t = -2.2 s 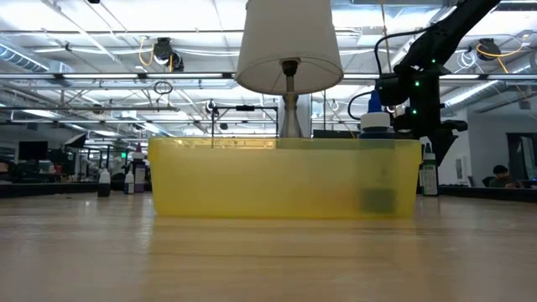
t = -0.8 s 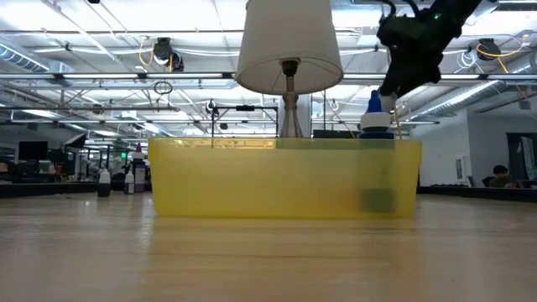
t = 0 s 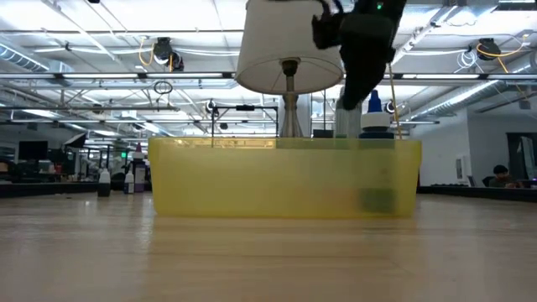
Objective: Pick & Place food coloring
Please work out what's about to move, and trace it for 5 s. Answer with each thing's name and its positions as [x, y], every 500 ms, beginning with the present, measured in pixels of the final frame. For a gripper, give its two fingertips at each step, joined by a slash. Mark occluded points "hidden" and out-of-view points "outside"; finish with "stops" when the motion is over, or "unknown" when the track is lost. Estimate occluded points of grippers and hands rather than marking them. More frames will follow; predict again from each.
green-capped food coloring bottle: [348, 122] [352, 154] [356, 159] [358, 163] stops
robot's right gripper: [347, 106]/[349, 108] [354, 132]/[355, 131] [356, 149]/[357, 147] [358, 153]/[360, 152] [368, 64]/[368, 79] outside/[406, 20] [402, 102]/[405, 115] [407, 89]/[399, 104] [419, 94]/[407, 108] stops

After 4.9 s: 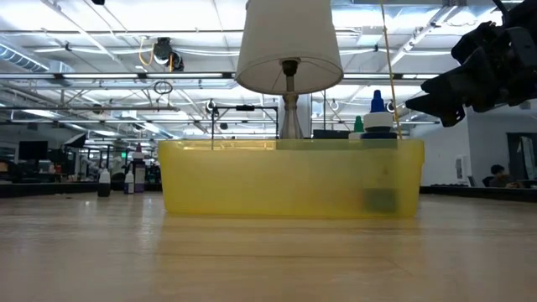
robot's left gripper: outside [140, 30]/[144, 30] [103, 62]/[107, 63] [152, 80]/[156, 78] [210, 64]/[209, 58] [238, 68]/[237, 63] [228, 95]/[229, 95] [182, 115]/[182, 115] [169, 148]/[183, 143] [144, 135]/[164, 136] [132, 158]/[151, 159]

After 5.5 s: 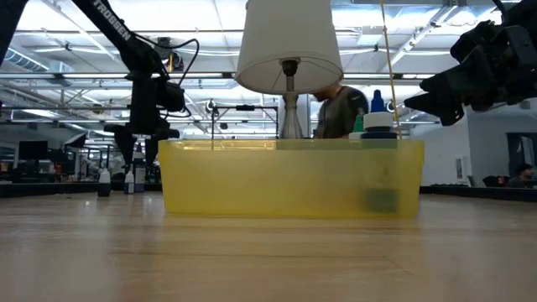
purple-capped food coloring bottle: [138, 169] [138, 169] [139, 169] [144, 156] [157, 123] [170, 90] [195, 111] [223, 144] [228, 163] [232, 164] [225, 164]
robot's left gripper: [131, 167]/[149, 169] [130, 167]/[148, 169] [129, 171]/[147, 173] [133, 171]/[148, 173] [134, 166]/[143, 167] [169, 95]/[174, 91] [219, 64]/[224, 57] [231, 133]/[235, 131] [227, 169]/[231, 172] [228, 132]/[235, 130] [203, 105]/[209, 106]

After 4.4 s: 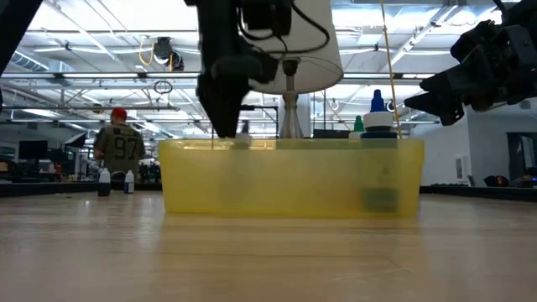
purple-capped food coloring bottle: [236, 164] [225, 164] stops
robot's left gripper: [227, 144]/[233, 143] [214, 105]/[221, 103] [173, 121]/[185, 126] [161, 157]/[174, 160] [163, 169]/[176, 172] [165, 182]/[179, 185] [166, 183]/[178, 187] [169, 183]/[178, 186] [174, 183]/[179, 185] [172, 183]/[181, 185] [174, 183]/[184, 185]

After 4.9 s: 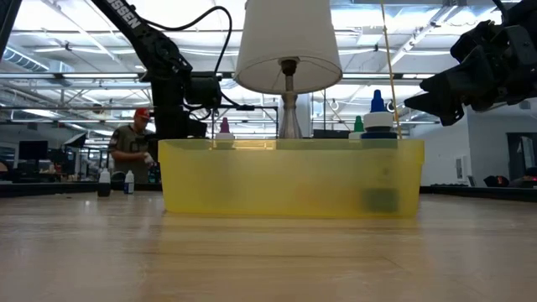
robot's left gripper: [174, 183]/[184, 185] [174, 183]/[184, 185] [174, 191]/[184, 194] [172, 192]/[181, 194] [172, 185]/[181, 188] [172, 186]/[181, 188] [172, 185]/[181, 188] [172, 186]/[181, 188] [175, 185]/[178, 186] [177, 157]/[179, 158] [199, 110]/[201, 107]

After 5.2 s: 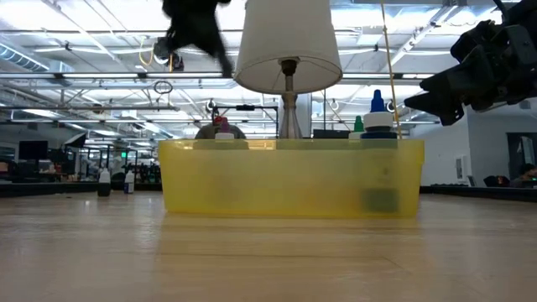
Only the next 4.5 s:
small dark food coloring bottle: [222, 61] [278, 35] [280, 139] hidden hidden hidden hidden hidden hidden hidden
robot's left gripper: [225, 63]/[227, 59] [283, 36]/[284, 32] [277, 151]/[278, 150] [276, 178]/[278, 178] [281, 181]/[284, 180] [282, 180]/[285, 180] [279, 179]/[285, 178] [261, 143]/[266, 141] [172, 93]/[180, 93] [108, 137]/[118, 141]

